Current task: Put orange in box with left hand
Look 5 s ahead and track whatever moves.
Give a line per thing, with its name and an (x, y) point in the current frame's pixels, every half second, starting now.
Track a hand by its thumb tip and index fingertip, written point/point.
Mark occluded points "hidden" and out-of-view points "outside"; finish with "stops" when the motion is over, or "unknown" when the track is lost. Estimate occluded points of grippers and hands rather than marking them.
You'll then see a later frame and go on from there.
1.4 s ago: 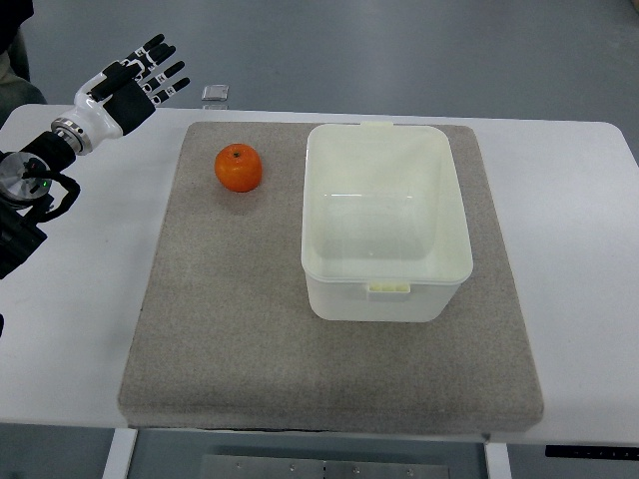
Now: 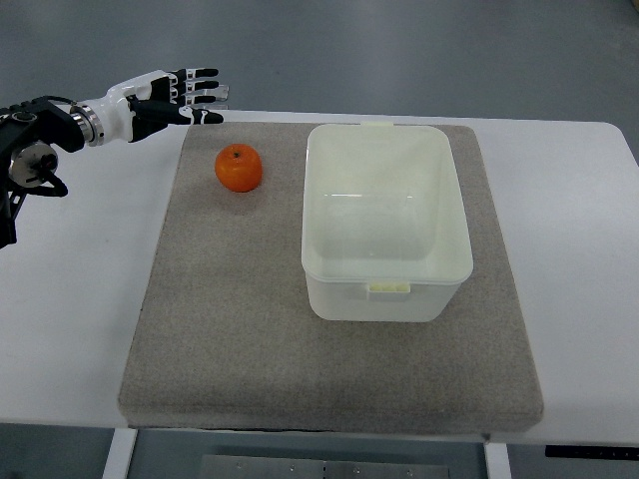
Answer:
orange: (239, 168) (239, 168) (239, 168) (238, 168) (239, 156) (247, 105) (281, 99) (348, 149) (377, 183) (343, 226) (334, 248)
left robot hand: (222, 119)/(218, 72) (234, 152)/(244, 94) (237, 181)/(259, 116) (235, 195)/(262, 139) (239, 182)/(262, 139) (246, 132)/(271, 86) (276, 128)/(309, 82) (333, 179)/(381, 139) (358, 207)/(416, 167) (354, 196)/(427, 133) (332, 83)/(331, 19)

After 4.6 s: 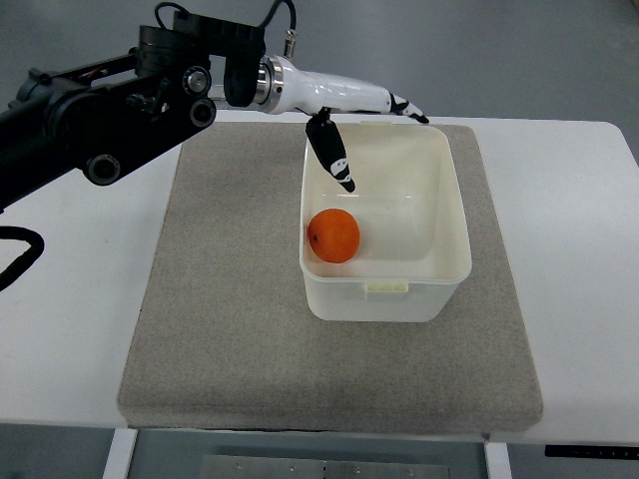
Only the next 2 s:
orange: (333, 236) (334, 250) (336, 234) stops
left robot hand: (352, 191)/(428, 122) (329, 66)/(316, 3) (260, 35)/(241, 0) (206, 58)/(214, 24) (164, 76)/(193, 43)

